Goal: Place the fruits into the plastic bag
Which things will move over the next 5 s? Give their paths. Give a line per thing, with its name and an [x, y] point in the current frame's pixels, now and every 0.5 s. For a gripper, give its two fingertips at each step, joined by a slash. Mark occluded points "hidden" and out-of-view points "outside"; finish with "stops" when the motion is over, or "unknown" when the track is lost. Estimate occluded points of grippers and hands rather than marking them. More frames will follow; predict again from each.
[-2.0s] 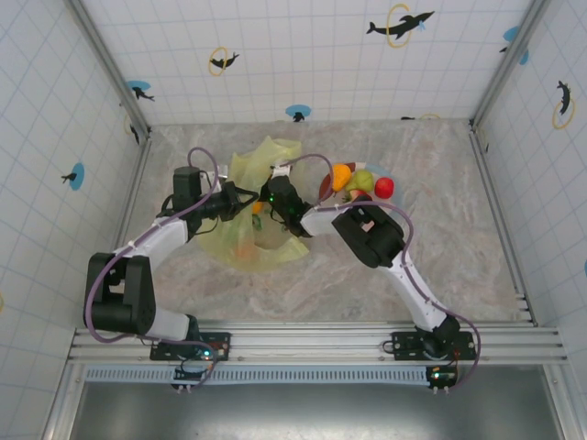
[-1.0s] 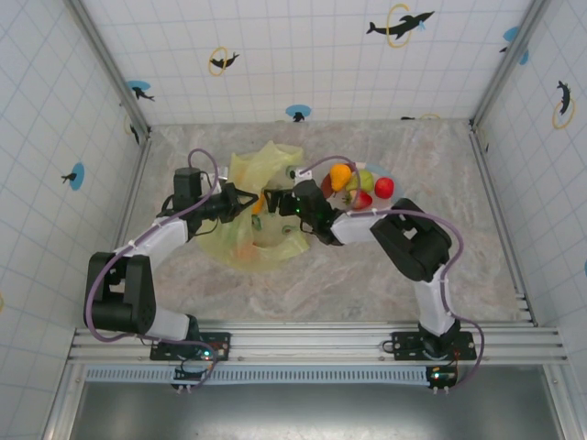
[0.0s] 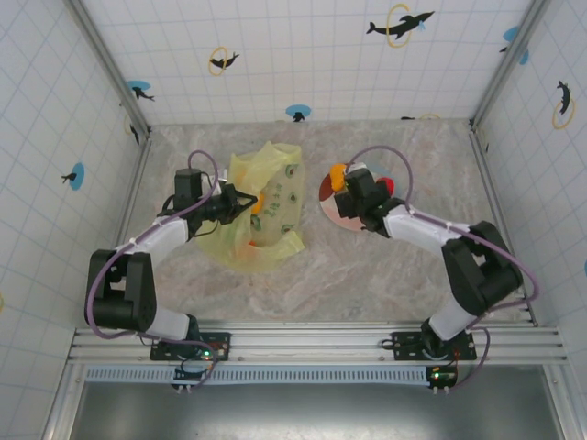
red-yellow strawberry: hidden hidden hidden hidden hidden hidden [305, 201] [274, 216] [259, 223] [252, 222] [253, 224]
robot's right gripper: [344, 197]/[374, 188] [346, 199]/[370, 187] [345, 201]/[365, 191] [340, 205]/[362, 194] [341, 206]/[360, 196] [344, 206]/[360, 199] [309, 205]/[324, 198] [266, 220]/[277, 214] [242, 220]/[252, 216] [232, 219]/[242, 217] [241, 226]/[259, 224]

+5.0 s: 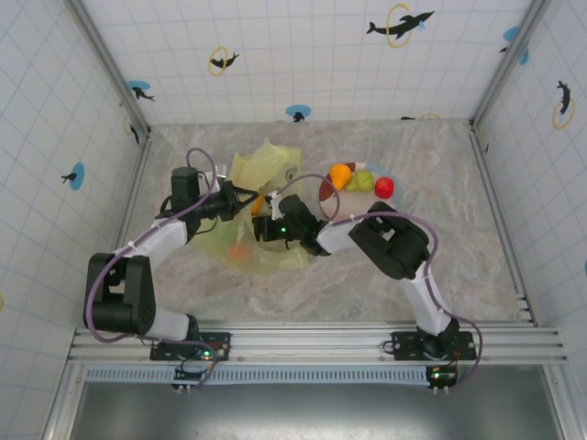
red apple: [384, 188] [384, 188] [384, 188] hidden [384, 188] [384, 188] [385, 189] hidden [316, 199] [279, 210] [261, 216]
robot's right gripper: [241, 226]/[258, 224] [246, 223]/[266, 219] [258, 217]/[283, 208] [311, 209]/[338, 198] [377, 196]/[407, 196] [375, 183]/[399, 184] [378, 185]/[399, 186] [383, 185]/[401, 187] [326, 194]/[342, 190] [271, 217]/[282, 210] [243, 214]/[253, 208]

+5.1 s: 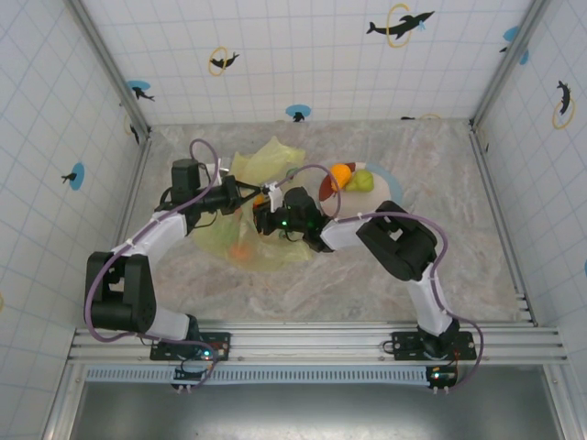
red apple: [259, 217] [251, 218] [254, 230] stops
green pear: [360, 181] [360, 181] [360, 181] [360, 181] [360, 181] [360, 181] [363, 183] [367, 185] [353, 190] [307, 199] [270, 204]
robot's right gripper: [240, 215]/[249, 209] [231, 213]/[243, 206] [239, 215]/[253, 208] [266, 209]/[280, 201] [320, 200]/[342, 191] [351, 172]/[380, 177] [350, 173]/[375, 178] [356, 175]/[374, 179] [366, 182]/[383, 185] [293, 195]/[307, 191] [260, 200]/[273, 196]

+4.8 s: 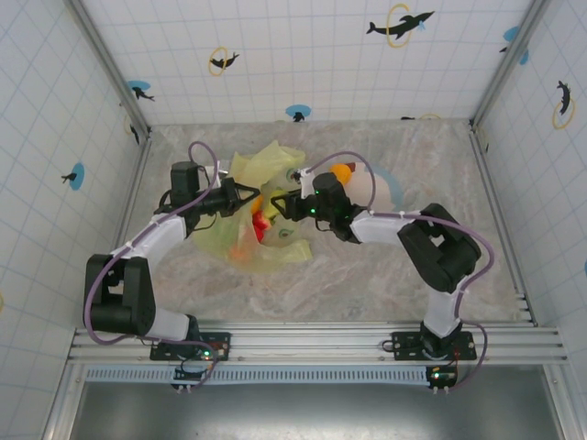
green pear: [276, 203] [260, 204] [255, 206] [249, 208] [247, 211] stops
orange pear: [339, 176] [339, 176] [339, 176] [339, 176] [339, 176] hidden hidden hidden hidden hidden [329, 182]
robot's right gripper: [272, 200]/[286, 195] [250, 202]/[262, 199] [237, 203]/[249, 200] [248, 199]/[262, 198] [268, 205]/[284, 201] [316, 198]/[338, 192] [337, 178]/[368, 177] [327, 173]/[357, 172] [328, 173]/[357, 172] [332, 174]/[354, 174] [337, 177]/[356, 176]

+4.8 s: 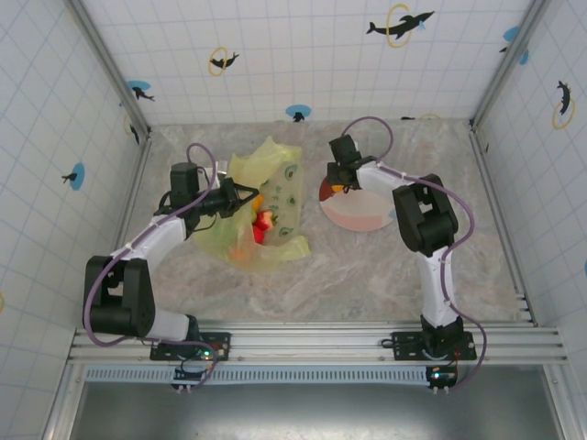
orange pear: [339, 179] [313, 188] [286, 197] [270, 198] [264, 194] [265, 191] [267, 192] [270, 194] stops
robot's right gripper: [334, 174]/[353, 174] [335, 176]/[355, 176] [277, 193]/[293, 189] [261, 191]/[276, 192] [252, 185]/[265, 189] [245, 179]/[262, 185] [254, 182]/[277, 188] [259, 181]/[283, 185] [270, 190]/[296, 189] [296, 205]/[318, 203] [286, 213]/[302, 214]

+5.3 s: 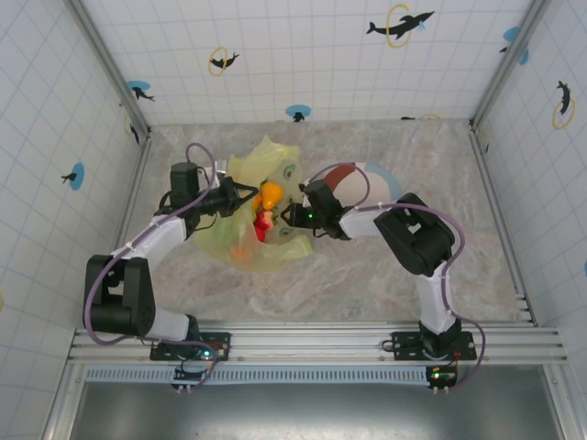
yellow-green plastic bag: [254, 206] [254, 206] [261, 202] [273, 182] [274, 171] [276, 170] [273, 164] [274, 173] stops
red-yellow strawberry: [264, 220] [264, 220] [274, 216] [286, 203] [281, 194] [285, 195] [280, 190] [288, 196] [291, 198] stops
red apple: [256, 233] [256, 233] [263, 233] [280, 221] [287, 214] [292, 210] [287, 208] [290, 211] [290, 212] [289, 210] [294, 213]
green pear: [246, 212] [246, 212] [253, 214] [267, 206] [270, 200] [270, 197] stops
orange pear: [271, 194] [271, 194] [278, 189] [292, 178] [297, 173] [300, 170] [299, 168] [299, 170] [297, 171] [297, 171] [302, 172]
orange mango: [257, 202] [257, 202] [262, 199] [279, 190] [289, 184] hidden hidden hidden hidden hidden [287, 185]
peach: [240, 254] [240, 254] [250, 252] [272, 242] [281, 234] [287, 234] [281, 227] [286, 232] stops
round orange: hidden hidden [267, 184] [279, 175] [289, 168] [286, 169] [287, 166] [287, 167] [284, 167] stops
robot's left gripper: [257, 191]/[257, 191] [257, 191]/[257, 191] [257, 192]/[257, 192] [250, 171]/[250, 171] [246, 160]/[246, 160] [241, 160]/[241, 160] [237, 151]/[237, 151] [236, 160]/[236, 160] [230, 160]/[230, 160] [228, 173]/[231, 166] [222, 167]/[228, 153]
robot's right gripper: [282, 214]/[292, 215] [287, 212]/[287, 212] [288, 198]/[288, 198] [301, 183]/[301, 183] [309, 169]/[309, 169] [311, 172]/[311, 172] [314, 165]/[314, 165] [309, 173]/[309, 173] [304, 170]/[304, 170] [302, 170]/[307, 169] [308, 163]/[327, 160]

